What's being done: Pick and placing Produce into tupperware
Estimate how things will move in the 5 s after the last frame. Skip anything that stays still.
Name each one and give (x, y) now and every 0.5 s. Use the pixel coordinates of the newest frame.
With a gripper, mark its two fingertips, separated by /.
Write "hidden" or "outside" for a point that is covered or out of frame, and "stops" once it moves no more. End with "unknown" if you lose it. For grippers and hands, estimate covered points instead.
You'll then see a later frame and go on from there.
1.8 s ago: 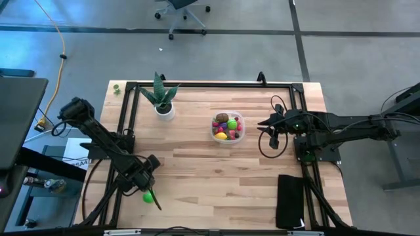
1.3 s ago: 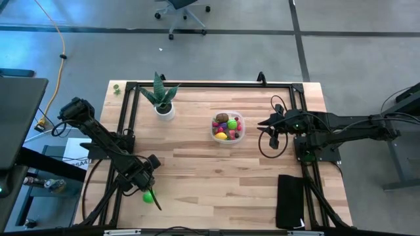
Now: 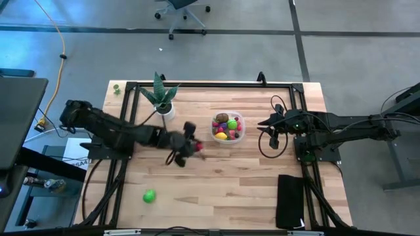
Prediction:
small red berry: (198, 146) (223, 131) (228, 130) stops
robot's left gripper: (202, 143)/(200, 150) (227, 125)/(224, 131) (234, 128)/(231, 134) (232, 129)/(229, 134) (232, 128)/(228, 135) (230, 129)/(225, 137) (198, 148)/(191, 156) (166, 173)/(163, 184) (149, 186)/(151, 197) (144, 189)/(150, 198) (146, 190)/(151, 201)

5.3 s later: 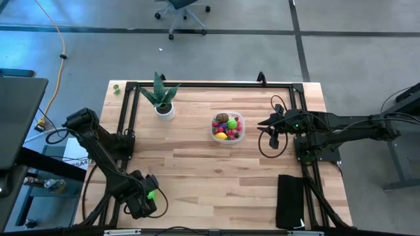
green toy pear: (149, 196) (149, 196) (149, 196) (149, 196) (150, 196) (150, 195) (180, 171) (215, 141) (227, 127) stops
robot's left gripper: (145, 189)/(151, 203) (144, 189)/(151, 202) (146, 189)/(152, 202) (147, 190)/(152, 200) (148, 191)/(152, 199) (151, 191)/(155, 199) (180, 167)/(183, 176) (217, 138)/(218, 147) (232, 126)/(231, 134) stops

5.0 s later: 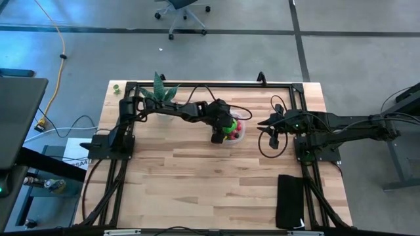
robot's left gripper: (233, 124)/(231, 136) (237, 125)/(233, 136) (222, 126)/(220, 131) (189, 121)/(188, 123) (148, 119)/(148, 119) (145, 120)/(145, 120) (159, 125)/(159, 125) (164, 127)/(164, 127) (164, 126)/(164, 126) stops
robot's right gripper: (257, 128)/(257, 125) (257, 128)/(257, 125) (257, 128)/(257, 125) (257, 128)/(257, 125) (257, 129)/(257, 126) (257, 130)/(257, 126) (251, 120)/(251, 117) (279, 116)/(277, 112) (313, 105)/(312, 101) (299, 104)/(299, 101) (273, 120)/(273, 119)

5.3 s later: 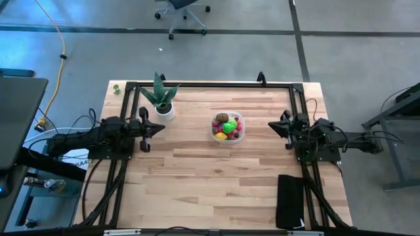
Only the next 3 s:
robot's right gripper: (269, 123)/(269, 123) (263, 130)/(263, 130) stops

